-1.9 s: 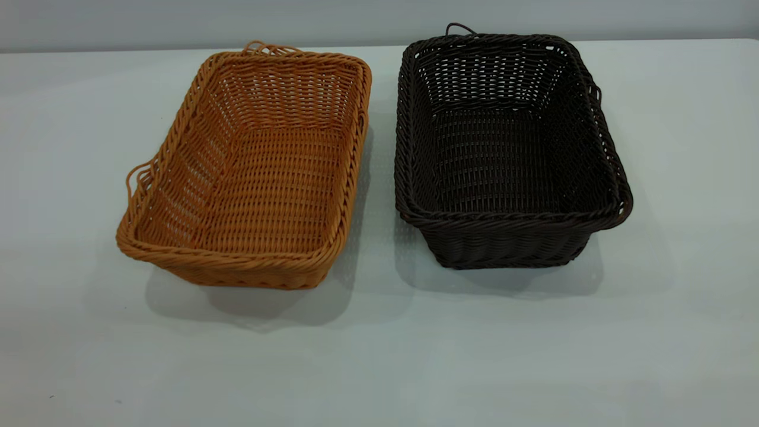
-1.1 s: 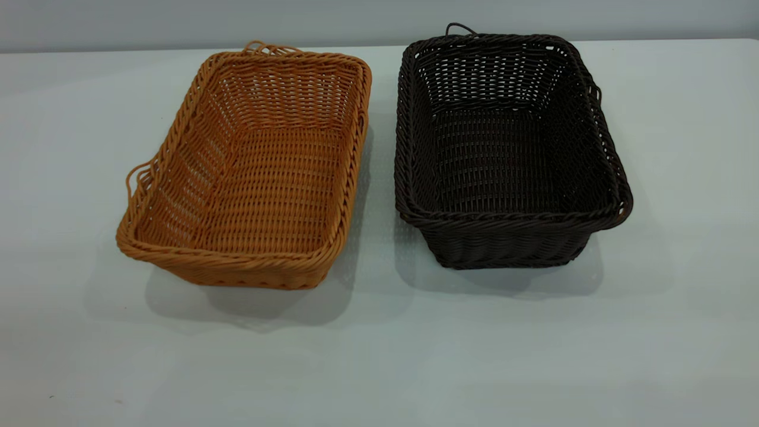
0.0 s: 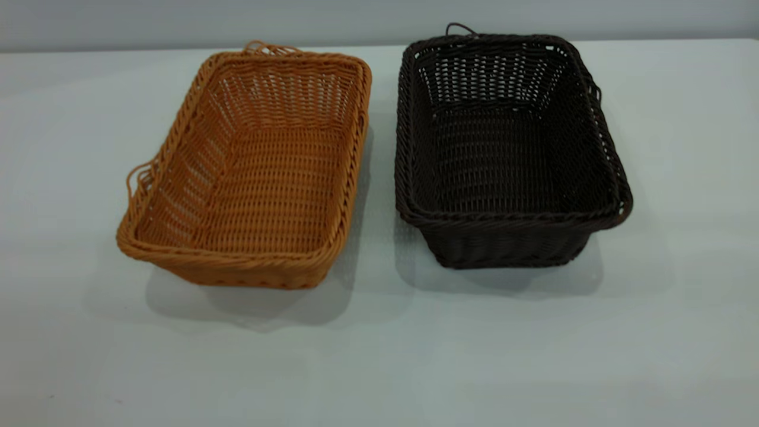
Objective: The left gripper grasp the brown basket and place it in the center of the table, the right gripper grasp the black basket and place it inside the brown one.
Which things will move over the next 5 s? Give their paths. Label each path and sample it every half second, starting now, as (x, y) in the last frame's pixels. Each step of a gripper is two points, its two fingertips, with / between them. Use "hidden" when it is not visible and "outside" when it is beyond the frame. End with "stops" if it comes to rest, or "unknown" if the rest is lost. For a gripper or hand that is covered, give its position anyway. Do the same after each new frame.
brown wicker basket: (254, 173) (254, 173) (254, 173) (254, 173) (254, 173) (254, 173) (254, 173) (254, 173) (252, 173) (287, 169) (318, 176)
black wicker basket: (505, 153) (505, 153) (505, 153) (505, 153) (506, 153) (508, 152) (508, 151) (508, 151) (521, 132) (563, 51) (593, 6)
robot's left gripper: outside outside outside outside outside outside (97, 90)/(147, 91) (161, 168)/(205, 168) (180, 178)/(192, 179) (204, 153)/(210, 155) (324, 132)/(324, 138)
robot's right gripper: outside outside (586, 221)/(647, 232) (456, 187)/(493, 250) (463, 212)/(487, 267) (494, 217)/(509, 264) (491, 222)/(505, 267) (492, 221)/(506, 266) (511, 227)/(515, 241) (599, 93)/(603, 101) (663, 11)/(668, 21)

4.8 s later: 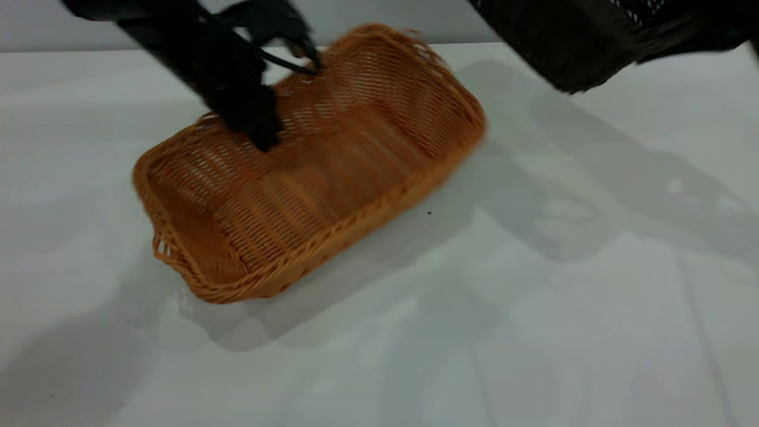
brown wicker basket: (307, 167) (330, 185) (353, 203) (358, 208) (358, 208) (358, 208) (361, 198) (364, 189) stops
black wicker basket: (587, 6) (600, 6) (614, 6) hidden hidden (356, 134) (361, 143) (366, 152) stops
robot's left gripper: (264, 126)/(267, 131) (359, 147)/(358, 153) (360, 138)/(360, 160) (355, 18)/(361, 61) outside outside outside outside outside outside outside
robot's right gripper: (627, 48)/(632, 57) outside outside outside outside (503, 150)/(511, 153) (496, 163)/(506, 166) (484, 156)/(521, 164) outside outside outside

